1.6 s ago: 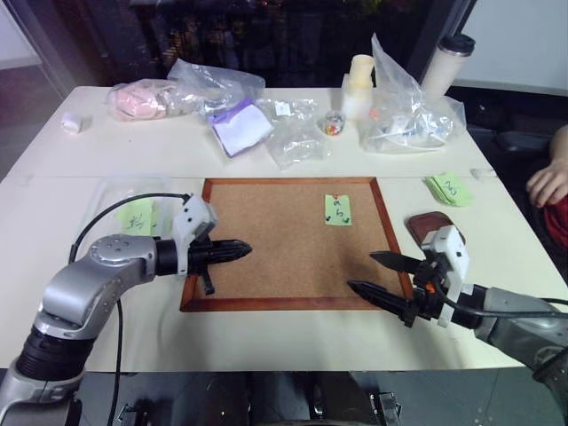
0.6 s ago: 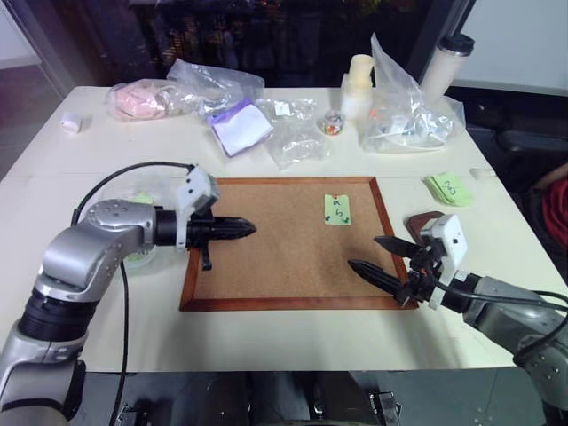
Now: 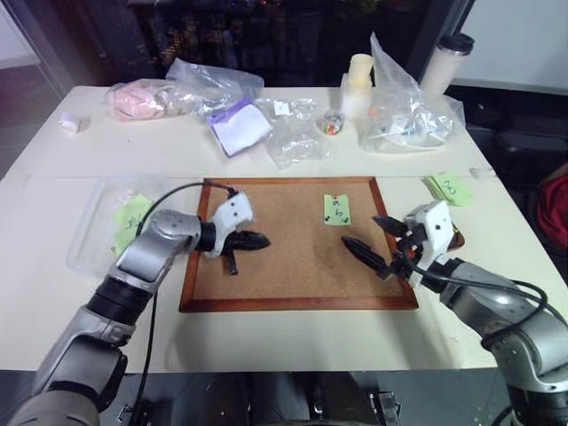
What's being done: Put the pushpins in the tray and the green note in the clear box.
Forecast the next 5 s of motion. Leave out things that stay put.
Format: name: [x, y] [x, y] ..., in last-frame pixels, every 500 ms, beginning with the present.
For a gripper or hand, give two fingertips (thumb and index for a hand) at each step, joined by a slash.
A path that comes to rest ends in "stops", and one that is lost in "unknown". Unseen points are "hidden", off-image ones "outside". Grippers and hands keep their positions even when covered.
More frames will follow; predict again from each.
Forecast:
green pushpin: [346, 219] [345, 220] [345, 221] [344, 221] [343, 220] [348, 207] [369, 204] [409, 223] [434, 234] hidden hidden
right gripper: [341, 237]/[372, 217] [337, 234]/[366, 214] [333, 230]/[361, 211] [332, 227]/[354, 211] [338, 219]/[342, 217] [344, 206]/[348, 203] [365, 203]/[369, 200] [404, 222]/[408, 219] [422, 233]/[448, 225] [418, 220]/[456, 219] [400, 199]/[433, 202]
human hand: outside outside outside outside outside [480, 147]/[472, 146] outside outside [543, 217]/[548, 227] [542, 226]/[548, 234] [541, 221]/[549, 229]

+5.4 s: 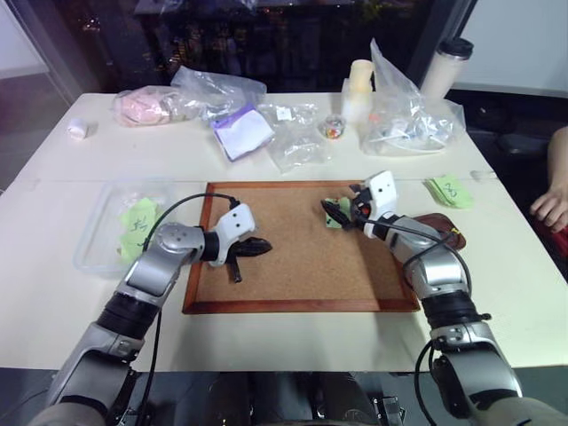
red pushpin: [335, 201] [335, 200] [334, 199] [354, 181] [435, 223] [423, 220] [411, 218] hidden hidden hidden [384, 213]
right gripper: [321, 201]/[350, 185] [328, 202]/[338, 196] [331, 198]/[335, 195] [351, 180]/[355, 178] [432, 222]/[436, 219] [429, 225]/[442, 221] [427, 227]/[447, 223] [426, 225]/[458, 222] [378, 207]/[414, 189] [311, 226]/[336, 206] [316, 221]/[326, 213]
human hand: [532, 210]/[539, 220] [523, 200]/[527, 209] [487, 133]/[475, 133] [466, 130]/[462, 116] [461, 130]/[457, 119] outside outside outside [550, 183]/[561, 195] [552, 181]/[563, 192] [537, 181]/[549, 190]

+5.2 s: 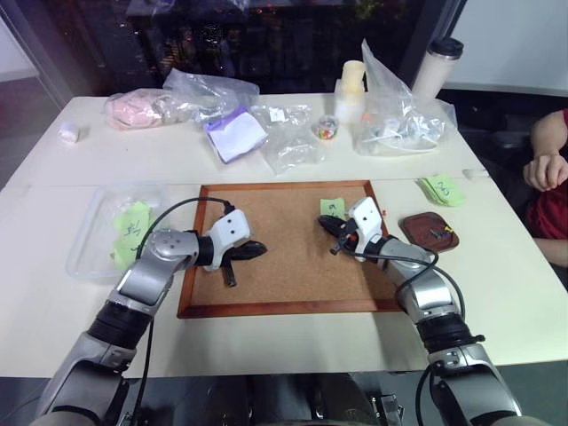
green note marked a b: [333, 213] [339, 209] [353, 196] [353, 199] [345, 208] [337, 220] [332, 220] [317, 206] [305, 200] [300, 203] [301, 204]
black pushpin: [322, 220] [328, 216] [339, 202] [336, 205] [327, 216] [320, 223] [320, 199] [396, 212] [441, 224] [441, 231] [443, 233]
left gripper: [267, 250]/[265, 248] [268, 250]/[266, 248] [260, 229]/[253, 219] [277, 203]/[273, 184] [327, 212]/[337, 202] [347, 215]/[353, 211] [346, 213]/[349, 210] [333, 201]/[333, 198] [323, 196]/[321, 193] [319, 199]/[317, 197] [319, 199]/[317, 197]
right gripper: [318, 218]/[321, 217] [325, 214]/[328, 212] [335, 201]/[338, 198] [332, 204]/[334, 201] [323, 216]/[325, 212] [315, 223]/[317, 219] [317, 199]/[319, 195] [393, 211]/[397, 208] [433, 220]/[448, 217] [425, 221]/[458, 219] [426, 224]/[460, 220]
human hand: [532, 181]/[544, 189] [534, 181]/[548, 190] [518, 182]/[532, 194] [514, 188]/[524, 204] [512, 193]/[523, 210] [511, 189]/[522, 206] [509, 185]/[520, 201] [507, 181]/[517, 196] stops

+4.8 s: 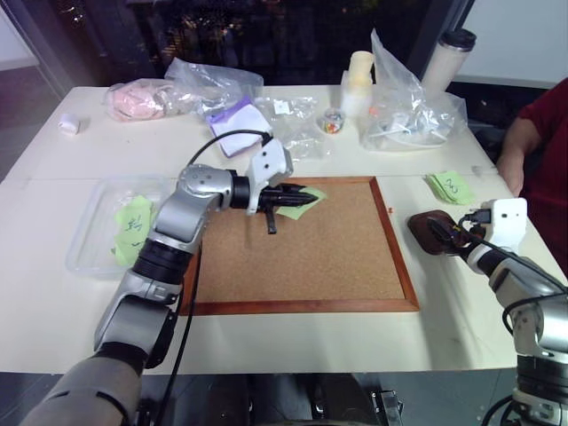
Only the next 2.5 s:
green note marked a b: [300, 203] [300, 203] [272, 189] [170, 155] [140, 204] [122, 234]
left gripper: [319, 199]/[317, 196] [318, 199]/[316, 196] [288, 186]/[287, 183] [182, 151]/[175, 148] [145, 184]/[114, 183] [122, 204]/[78, 204]
right gripper: [427, 218]/[461, 217] [426, 224]/[462, 217] [408, 206]/[447, 192] [324, 224]/[341, 186] [311, 235]/[327, 199] [304, 241]/[318, 206]

